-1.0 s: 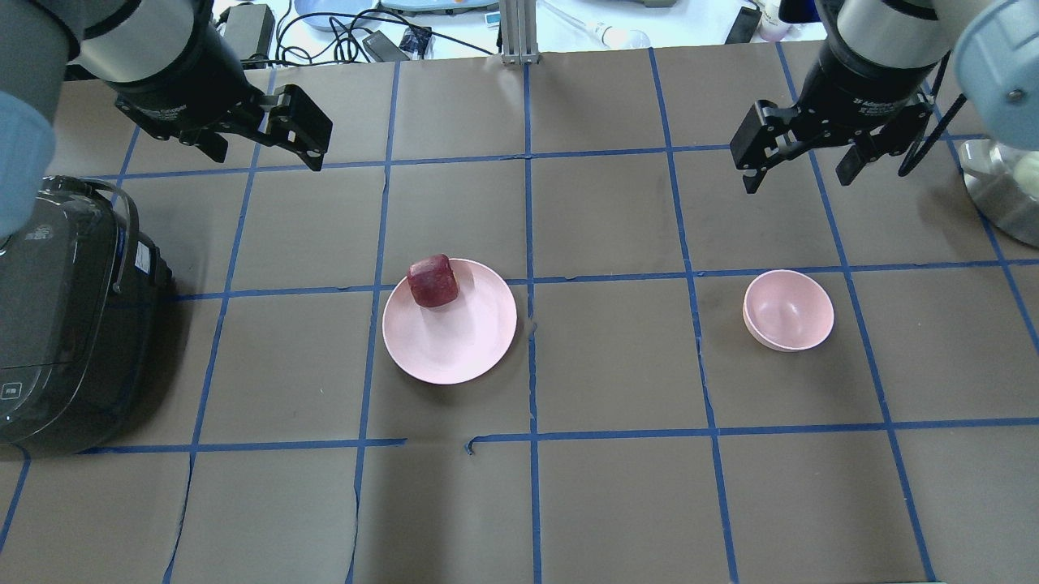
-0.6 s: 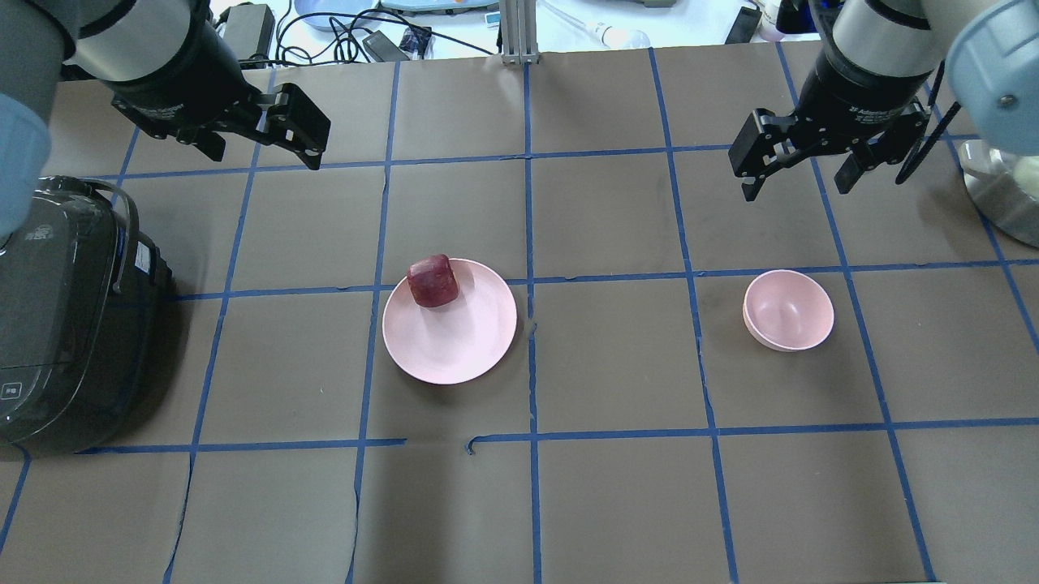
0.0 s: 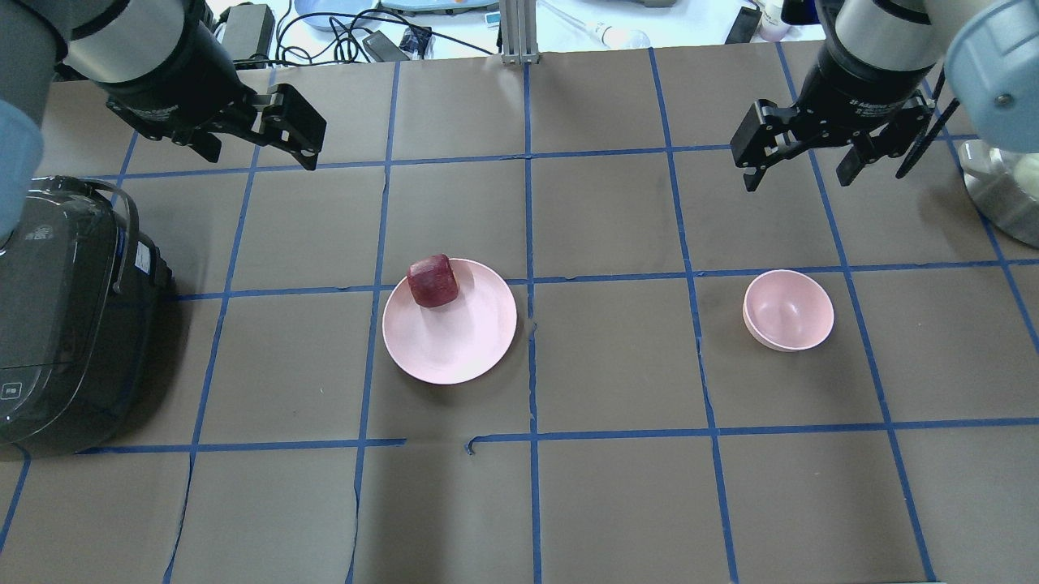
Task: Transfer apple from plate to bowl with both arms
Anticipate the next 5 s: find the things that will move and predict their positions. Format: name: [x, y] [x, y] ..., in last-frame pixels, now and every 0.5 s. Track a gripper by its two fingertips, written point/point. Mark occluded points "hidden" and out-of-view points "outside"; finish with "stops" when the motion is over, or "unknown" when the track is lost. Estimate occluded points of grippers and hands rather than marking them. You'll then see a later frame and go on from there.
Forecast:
small pink bowl: [787, 310] [787, 310] [787, 310] [787, 310] [787, 310] [787, 310] [787, 310] [787, 310] [770, 302] [734, 284] [697, 273]
robot's left gripper: [222, 155]/[311, 161] [217, 155]/[306, 160] [212, 152]/[301, 157] [194, 148]/[283, 150] [201, 158]/[289, 159] [256, 196]/[338, 189] [350, 252]/[419, 240] [384, 274]/[441, 250] [402, 276]/[454, 251] [408, 283]/[457, 260] [415, 275]/[453, 258]
robot's right gripper: [752, 184]/[837, 180] [751, 183]/[838, 182] [760, 187]/[847, 184] [778, 192]/[869, 188] [776, 188]/[868, 188] [797, 192]/[885, 194] [845, 241]/[919, 242] [804, 299]/[868, 300] [793, 330]/[838, 331] [793, 310]/[798, 311] [717, 287]/[721, 288]

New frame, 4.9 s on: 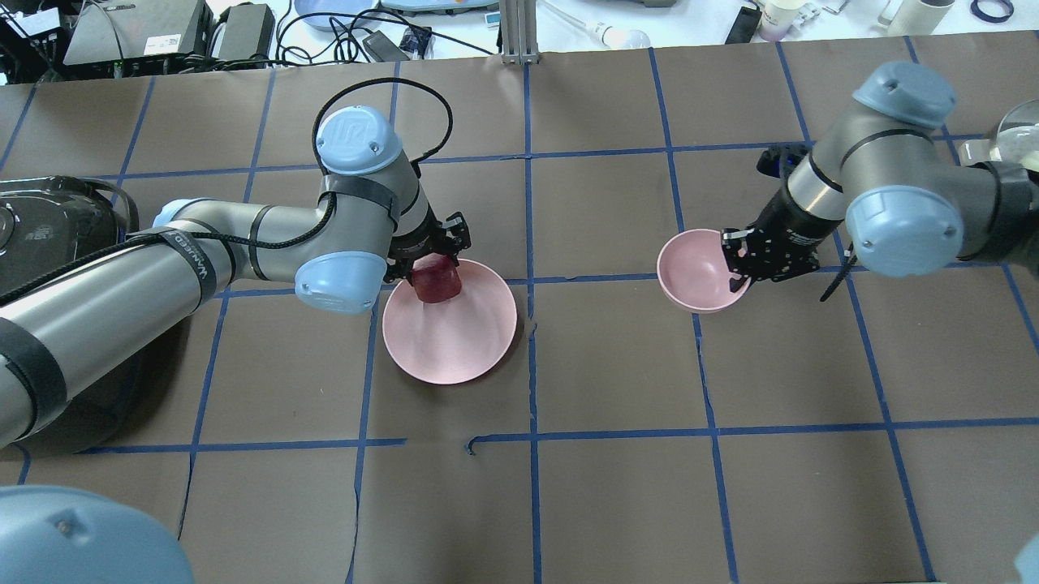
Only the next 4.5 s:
dark red apple: [435, 277] [485, 263] [534, 249] [591, 281] [633, 310] [627, 320] stops
small pink bowl: [703, 269] [662, 292] [621, 314] stops
robot's left gripper: [415, 278]/[453, 261] [438, 259]/[476, 238] [510, 261]/[543, 228] [590, 301]/[619, 263] [612, 325]/[641, 289] [604, 333]/[632, 299] [599, 325]/[639, 278] [614, 270]/[663, 215] [577, 277]/[647, 218] [425, 252]/[515, 233]
robot's right gripper: [734, 286]/[738, 287] [659, 310]/[662, 311] [642, 322]/[661, 326] [662, 268]/[718, 279] [760, 235]/[825, 239] [783, 216]/[851, 220] [794, 203]/[867, 208] [836, 193]/[920, 191] [802, 171]/[891, 165] [727, 199]/[813, 189]

